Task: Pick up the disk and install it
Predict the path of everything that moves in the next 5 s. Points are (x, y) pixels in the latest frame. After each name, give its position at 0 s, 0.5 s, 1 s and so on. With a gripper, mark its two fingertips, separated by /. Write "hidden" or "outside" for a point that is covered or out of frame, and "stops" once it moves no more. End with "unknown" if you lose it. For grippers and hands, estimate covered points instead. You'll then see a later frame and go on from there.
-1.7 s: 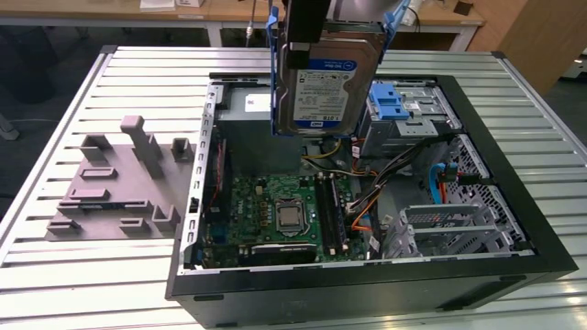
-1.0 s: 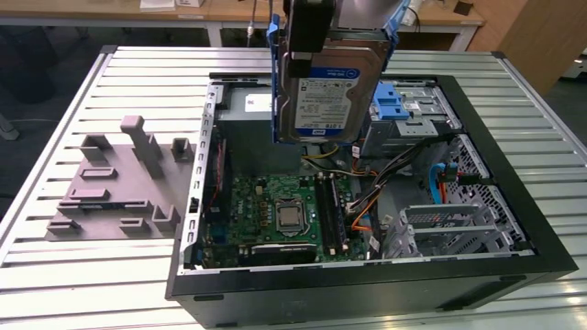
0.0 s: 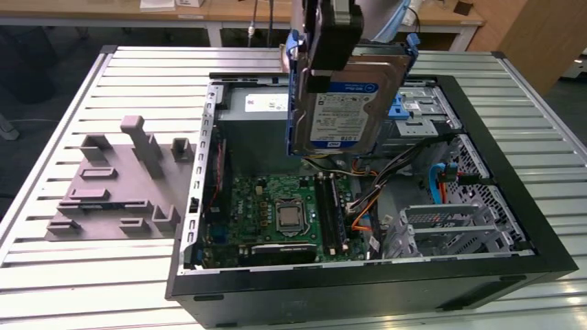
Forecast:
hard disk in blue caddy: (346, 102) (352, 119) (362, 129) (375, 135) (384, 142) (389, 154) (403, 160) (417, 164) (427, 165) (437, 166) (446, 167)
gripper: (311, 72)/(313, 90) (314, 86)/(316, 105) (317, 100)/(320, 121) (334, 103)/(337, 124) (344, 109)/(348, 130) (349, 122)/(353, 145) (364, 130)/(369, 154) (386, 133)/(392, 157) (398, 134)/(406, 158) (398, 134)/(406, 158) (408, 135)/(416, 158)

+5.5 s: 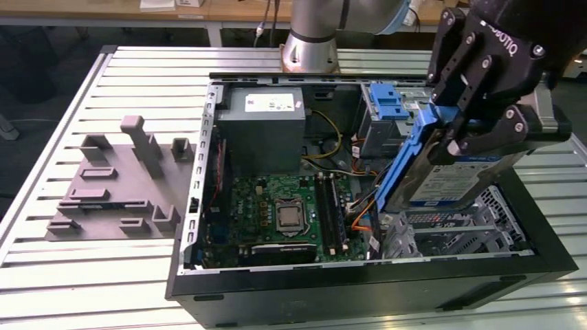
hard disk in blue caddy: (456, 168) (461, 168) (465, 169) (470, 170) (475, 170) (479, 172) (482, 175) (483, 177) (484, 179) stops
gripper: (426, 136)/(435, 159) (433, 137)/(442, 160) (435, 137)/(444, 160) (442, 138)/(452, 161) (450, 139)/(460, 162) (454, 142)/(465, 165) (459, 146)/(469, 169) (463, 147)/(474, 170) (464, 149)/(475, 172) stops

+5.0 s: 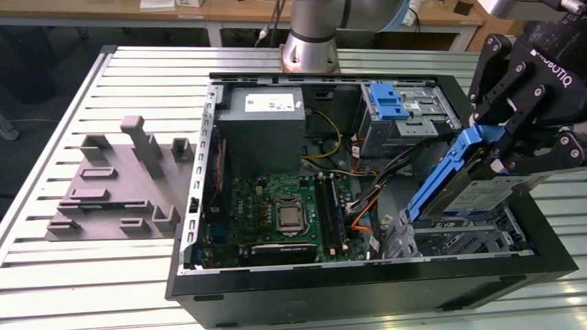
hard disk in blue caddy: (485, 182) (484, 183) (483, 184) (482, 186) (479, 188) (478, 190) stops
gripper: (466, 152)/(477, 175) (466, 153)/(476, 176) (464, 155)/(475, 178) (463, 157)/(473, 179) (461, 159)/(471, 181) (460, 161)/(469, 184) (458, 164)/(467, 186) stops

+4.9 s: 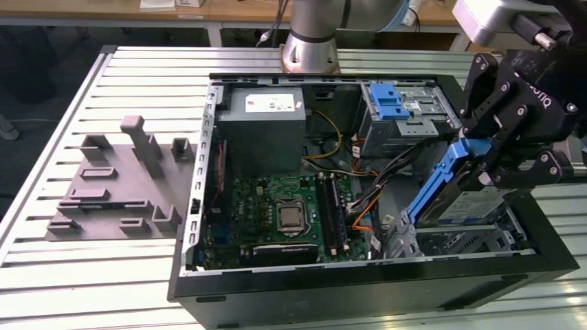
hard disk in blue caddy: (477, 192) (475, 194) (473, 196) (471, 198) (469, 200) (461, 210) (448, 225) (442, 231) stops
gripper: (455, 163)/(464, 186) (452, 167)/(461, 189) (448, 170)/(457, 192) (446, 173)/(455, 195) (446, 174)/(455, 196) (446, 174)/(455, 197) (443, 173)/(454, 201) (441, 181)/(449, 202) (444, 194)/(445, 196) stops

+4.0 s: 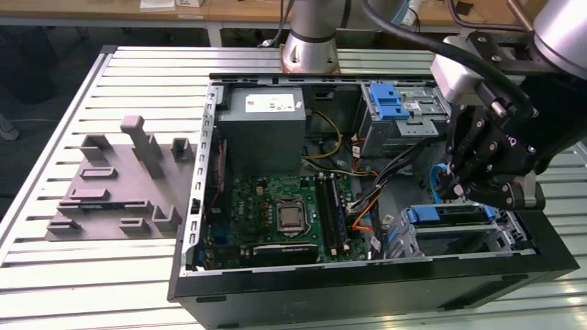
gripper: (444, 194)/(445, 196) (445, 197)/(445, 198) (445, 197)/(445, 198) (445, 197)/(445, 198) (446, 197)/(446, 198) (462, 197)/(462, 197) (476, 195)/(476, 195) (479, 193)/(479, 193) (478, 188)/(478, 188) (474, 183)/(474, 183) (471, 177)/(471, 178)

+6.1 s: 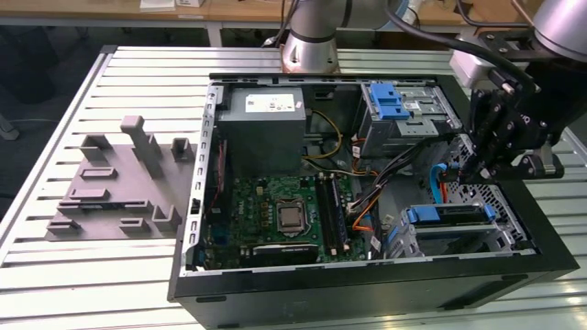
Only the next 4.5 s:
gripper: (471, 177)/(472, 179) (467, 171)/(471, 180) (464, 172)/(469, 180) (463, 171)/(467, 180) (461, 173)/(466, 181) (461, 174)/(465, 183) (462, 176)/(464, 181) (462, 177)/(464, 181) (464, 182)/(466, 187) (466, 194)/(468, 198)

